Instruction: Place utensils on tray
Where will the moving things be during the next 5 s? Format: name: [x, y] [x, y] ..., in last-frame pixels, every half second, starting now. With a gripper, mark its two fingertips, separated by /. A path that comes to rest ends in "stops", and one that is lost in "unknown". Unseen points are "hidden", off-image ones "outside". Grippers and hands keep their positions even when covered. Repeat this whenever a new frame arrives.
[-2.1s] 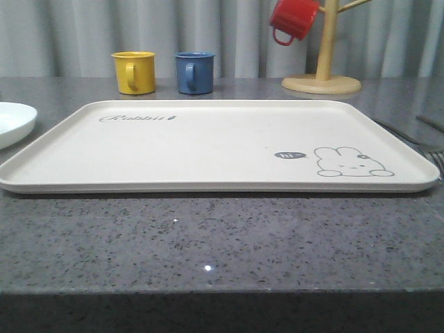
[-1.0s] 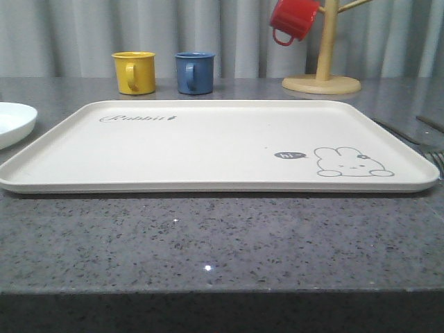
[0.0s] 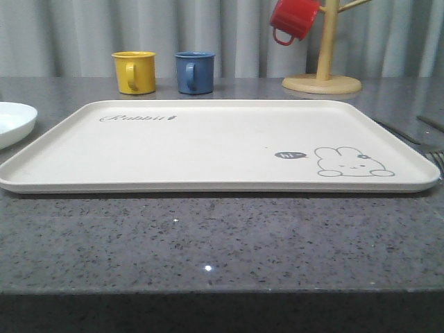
white plate: [10, 125] [10, 125] [10, 125] [10, 125] [10, 125] [10, 125] [10, 125] [6, 112] [12, 22] [57, 62] [102, 103]

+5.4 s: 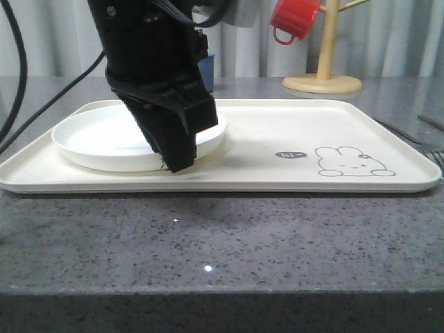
metal fork: [418, 143] [418, 143] [418, 143] [418, 143] [418, 143] [418, 143] [418, 143] [418, 143] [418, 143] [418, 143] [400, 139]
right gripper: outside outside outside outside outside outside outside outside [420, 119]/[438, 121] [404, 139]/[423, 142] [386, 136]/[397, 138]

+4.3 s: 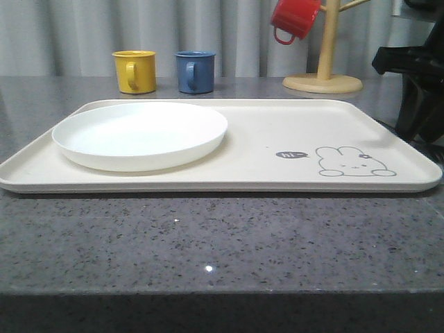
metal fork: [418, 143] [418, 143] [369, 132] [321, 121] [280, 117] [268, 136] [264, 144] stops
right gripper: [404, 139]/[427, 142] [404, 140]/[415, 142] [355, 130]/[366, 132] [306, 121]/[316, 121] [264, 115]/[277, 116] [251, 126]/[278, 130] [340, 87]/[373, 91] outside outside outside [443, 133]/[443, 136]

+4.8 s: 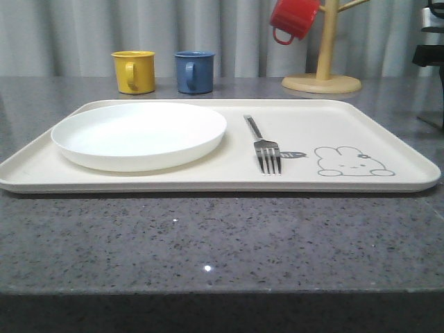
pair of metal chopsticks: [435, 126] [435, 126] [434, 126] [435, 112] [435, 77] [403, 78] [332, 128] [323, 145] stops
right gripper: [443, 133]/[443, 135] [443, 136]/[443, 138] [443, 137]/[443, 139] [443, 137]/[443, 139] outside [402, 82]/[412, 84] [318, 121]/[331, 123] [310, 139]/[323, 140] [305, 139]/[329, 142] [340, 117]/[374, 119] outside

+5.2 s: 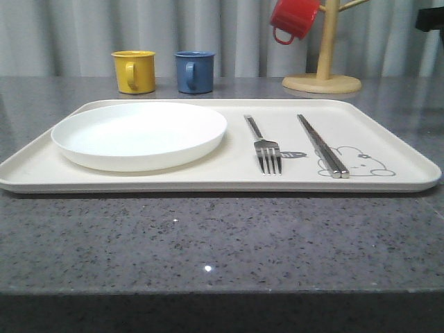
metal spoon: hidden hidden hidden hidden hidden hidden hidden [413, 87] [381, 118] [374, 139] [369, 145]
right gripper: outside outside outside outside outside outside outside [394, 80]/[404, 82] [363, 111]/[374, 113] [357, 132]/[367, 134] [351, 137]/[369, 140]

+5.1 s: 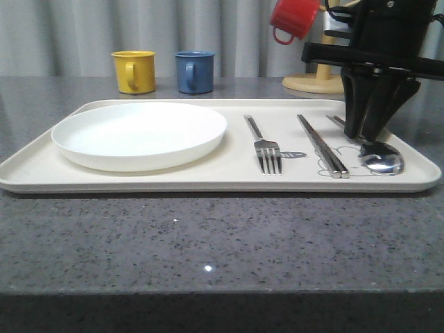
right gripper: [350, 137]/[369, 140] [372, 74]/[396, 77] outside outside outside outside outside outside outside outside outside

